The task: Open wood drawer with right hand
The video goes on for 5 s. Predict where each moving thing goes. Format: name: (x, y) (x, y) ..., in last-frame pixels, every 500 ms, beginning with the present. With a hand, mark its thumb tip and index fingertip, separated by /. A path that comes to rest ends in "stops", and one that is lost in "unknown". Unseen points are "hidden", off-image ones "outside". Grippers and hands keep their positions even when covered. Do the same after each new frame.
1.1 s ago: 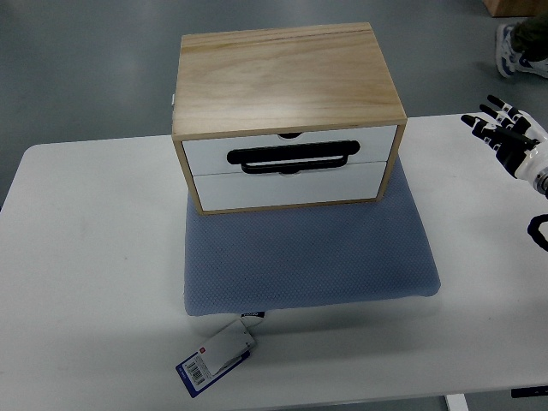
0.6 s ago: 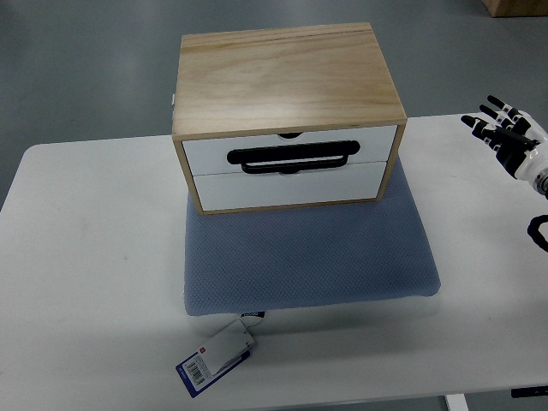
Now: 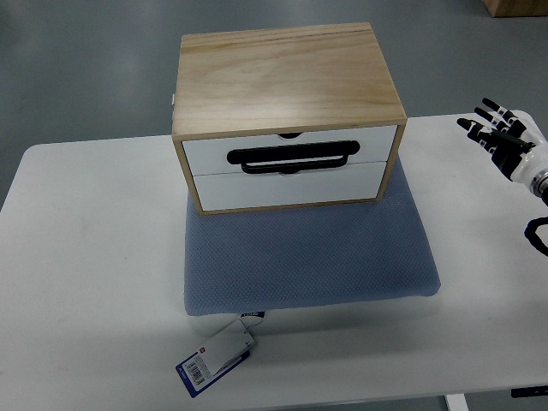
black and white robot hand: (470, 135)/(458, 122) (470, 132)/(458, 118) (478, 125)/(467, 110) (503, 104)/(494, 89) outside outside (326, 117)/(277, 52) (303, 160)/(250, 103) (294, 189)/(246, 137) (296, 201)/(252, 152) (303, 208)/(260, 159)

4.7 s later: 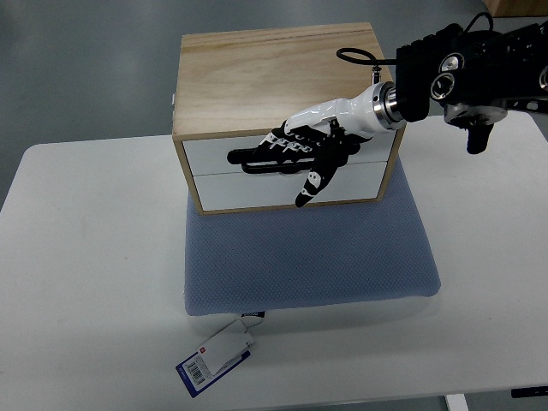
white-fronted wooden drawer with black handle: (291, 152) (292, 154) (292, 160) (292, 166) (295, 172) (296, 176) stops
black and white robot hand: (298, 205)/(253, 157) (307, 210)/(265, 160) (313, 220)/(265, 171) (320, 231)/(266, 183) (326, 244)/(268, 201) (333, 245)/(270, 205) (331, 183)/(264, 131) outside (488, 44)/(476, 33) (477, 79)/(463, 68) (457, 121)/(444, 107)

